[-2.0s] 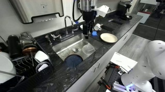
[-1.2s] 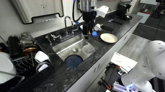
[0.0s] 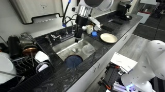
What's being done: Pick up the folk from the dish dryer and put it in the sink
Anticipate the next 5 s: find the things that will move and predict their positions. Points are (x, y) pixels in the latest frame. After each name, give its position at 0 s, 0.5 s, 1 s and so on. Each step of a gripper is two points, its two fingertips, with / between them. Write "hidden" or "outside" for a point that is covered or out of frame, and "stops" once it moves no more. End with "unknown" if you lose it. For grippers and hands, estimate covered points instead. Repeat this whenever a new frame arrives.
gripper: (76, 37)/(76, 41) (69, 43)/(74, 49) (63, 51)/(73, 57) (55, 61)/(69, 69) (44, 65)/(55, 76) (30, 68)/(37, 81) (21, 70)/(26, 84) (22, 69)/(26, 82) (23, 73)/(26, 82) (24, 77)/(24, 79) (24, 78)/(24, 78)

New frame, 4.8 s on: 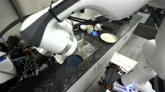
dark fork: (18, 83) (18, 83) (18, 83) (19, 83) (19, 83) (19, 83) (18, 84) (18, 84) (17, 83) (15, 81) (7, 73)
gripper: (24, 78)/(24, 78) (23, 79)/(24, 79) (20, 76)/(22, 84) (20, 72)/(25, 85) (20, 74)/(25, 87) (19, 74)/(24, 87) (21, 75)/(26, 87) (21, 81)/(23, 86) (22, 79)/(22, 79) (21, 78)/(22, 78) (14, 67)/(14, 67)

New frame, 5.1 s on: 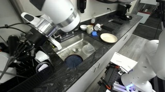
dark fork: (5, 71) (18, 51) (45, 35) (63, 36) (67, 40) (66, 45) (65, 49) (65, 52) (64, 54) (64, 55) hidden
gripper: (12, 66)/(13, 66) (26, 44)/(26, 44) (53, 27)/(53, 27) (70, 29)/(70, 29) (69, 36)/(69, 36) (66, 42)/(66, 42) (67, 44)/(67, 44) (65, 46)/(65, 46) (65, 49)/(65, 50) (65, 49)/(65, 51) (64, 48)/(64, 53)

